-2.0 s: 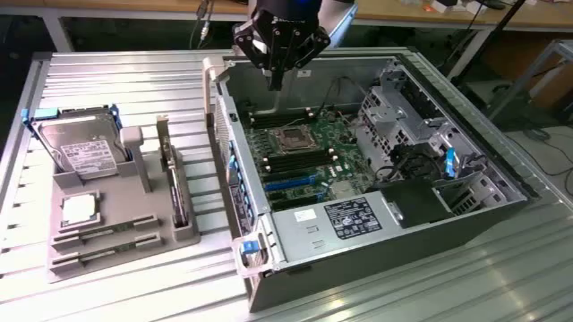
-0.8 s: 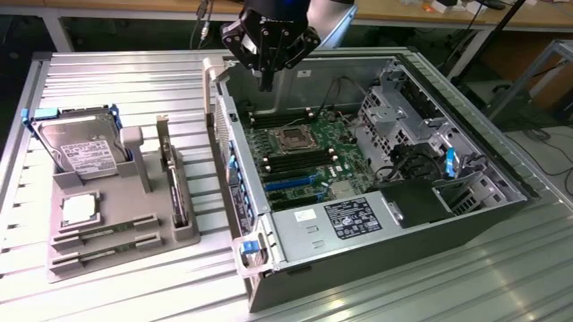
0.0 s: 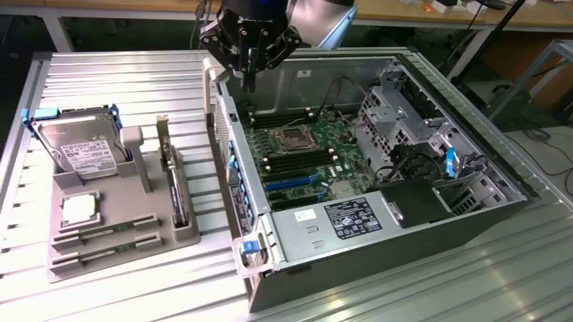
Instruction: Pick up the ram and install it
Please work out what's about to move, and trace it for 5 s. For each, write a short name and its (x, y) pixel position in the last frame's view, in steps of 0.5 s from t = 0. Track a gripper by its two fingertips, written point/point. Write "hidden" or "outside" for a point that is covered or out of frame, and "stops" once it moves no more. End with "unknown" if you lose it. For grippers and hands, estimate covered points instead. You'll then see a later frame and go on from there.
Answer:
gripper: (246, 91)/(242, 91) (232, 92)/(228, 92) (217, 95)/(213, 95) (199, 100)/(194, 100) (182, 107)/(177, 107) (166, 114)/(161, 114) (150, 120)/(145, 120) (130, 129)/(124, 129) (113, 135)/(107, 136) (92, 143)/(86, 143) (91, 143)/(85, 143)

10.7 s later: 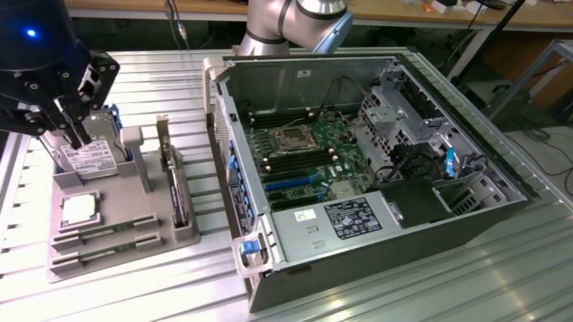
gripper: (86, 143)/(81, 146) (85, 143)/(81, 146) (85, 144)/(81, 147) (86, 145)/(81, 148) (86, 147)/(82, 151) (87, 149)/(83, 153) (87, 152)/(84, 156) (87, 154)/(85, 158) (88, 156)/(85, 160) (88, 159)/(86, 163) (88, 161)/(87, 165)

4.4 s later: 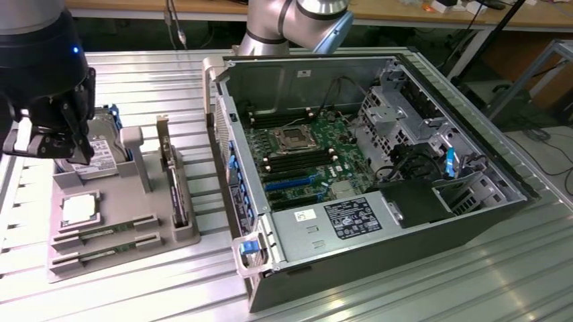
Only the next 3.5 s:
gripper: (88, 158)/(86, 162) (88, 160)/(87, 164) (88, 160)/(86, 168) (87, 158)/(88, 174) (88, 162)/(89, 178) (91, 184)/(92, 201) (94, 189)/(96, 207) (98, 201)/(100, 219)

